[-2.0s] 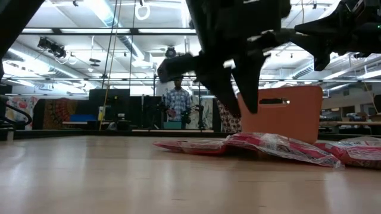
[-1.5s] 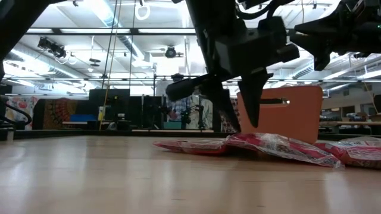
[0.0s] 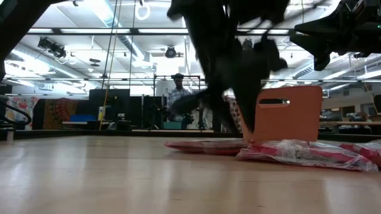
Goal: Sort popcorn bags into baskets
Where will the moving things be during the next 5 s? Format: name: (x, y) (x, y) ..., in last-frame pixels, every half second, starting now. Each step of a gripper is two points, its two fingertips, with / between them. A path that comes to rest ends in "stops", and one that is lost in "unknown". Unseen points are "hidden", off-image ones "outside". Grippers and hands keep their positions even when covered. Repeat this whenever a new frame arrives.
red popcorn bag: (211, 147) (211, 147) (211, 147) (213, 146) (226, 117) (244, 68) (252, 62) (258, 67) (262, 85) (266, 106) hidden
robot's left gripper: (254, 130)/(241, 137) (230, 114)/(224, 116) (215, 137)/(211, 144) (202, 154)/(198, 160) (220, 100)/(220, 100) (247, 26)/(247, 26) (257, 12)/(257, 12) (254, 28)/(254, 28) (271, 47)/(271, 47) (264, 77)/(264, 78) (271, 80)/(272, 81)

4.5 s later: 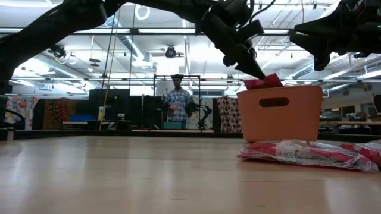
red popcorn bag: (305, 155) (305, 155) (305, 155) (305, 155) (305, 155) (314, 155) (324, 152) (301, 101) (287, 50) (272, 32) (257, 45)
robot's left gripper: (264, 77)/(264, 78) (271, 80)/(272, 81) (273, 48)/(273, 47) (245, 99)/(243, 94) (241, 134)/(226, 143) (269, 144)/(250, 155) (269, 149)/(268, 149) (264, 92)/(264, 92) (257, 24)/(257, 24) (251, 22)/(251, 22) (244, 33)/(244, 33)

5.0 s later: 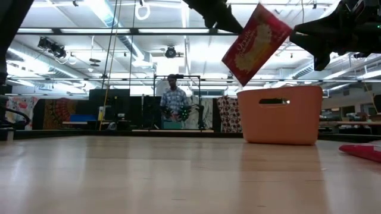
red popcorn bag: (257, 45) (253, 55) hidden hidden hidden hidden hidden hidden hidden hidden hidden
robot's left gripper: (244, 33)/(244, 33) (240, 43)/(240, 43) (249, 51)/(249, 51) (251, 73)/(251, 72) (257, 64)/(260, 60) (268, 53)/(269, 55) (203, 36)/(203, 36) (173, 10)/(173, 9) outside (124, 7)/(124, 6) (123, 5)/(123, 4)
robot's right gripper: (294, 29)/(289, 38) (294, 29)/(289, 38) (294, 29)/(289, 38) (294, 29)/(289, 38) (294, 29)/(289, 38) (294, 29)/(289, 38) (293, 29)/(289, 39) (295, 8)/(289, 20) (275, 36)/(271, 43) (318, 70)/(303, 75) (357, 108)/(334, 108)

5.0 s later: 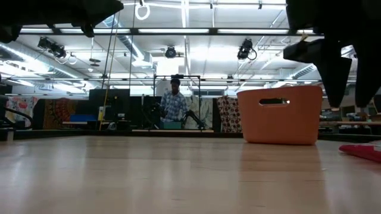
red popcorn bag: (378, 153) (378, 153) (378, 153) (379, 152) (376, 148) (304, 67) (288, 70) (277, 93) (275, 108) stops
robot's right gripper: (357, 108)/(334, 108) outside/(346, 127) outside outside outside (311, 58)/(311, 58) (286, 45)/(285, 44) (280, 93)/(277, 91) (272, 79)/(265, 74) (319, 52)/(299, 58) outside

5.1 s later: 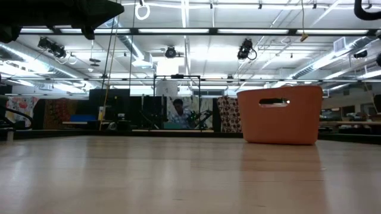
red popcorn bag: hidden hidden (325, 150) (218, 141) (218, 141) (217, 130) (226, 97) (260, 68) (286, 88) (277, 100) (276, 102)
robot's left gripper: (124, 8)/(124, 7) (124, 10)/(124, 9) (124, 9)/(124, 9) (124, 9)/(124, 9) (125, 11)/(125, 11) (125, 12)/(125, 11) (125, 12)/(125, 11) (125, 12)/(125, 11) (125, 11)/(125, 11) (125, 12)/(125, 12) (113, 5)/(113, 4)
robot's right gripper: outside outside (311, 116)/(301, 114) (263, 106)/(255, 101) (231, 138)/(226, 130) (227, 142)/(226, 141) (221, 69)/(221, 69) (273, 60)/(273, 60) (295, 83)/(294, 82) (284, 75)/(282, 72) (286, 64)/(286, 66)

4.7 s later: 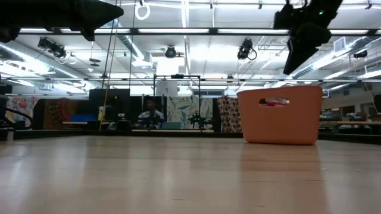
robot's left gripper: (124, 11)/(124, 10) (107, 13)/(107, 12) (102, 20)/(102, 20) (96, 26)/(96, 26) outside stops
robot's right gripper: (285, 74)/(284, 73) (288, 63)/(288, 67) (288, 41)/(285, 49) (294, 42)/(290, 49) (292, 39)/(290, 47) stops

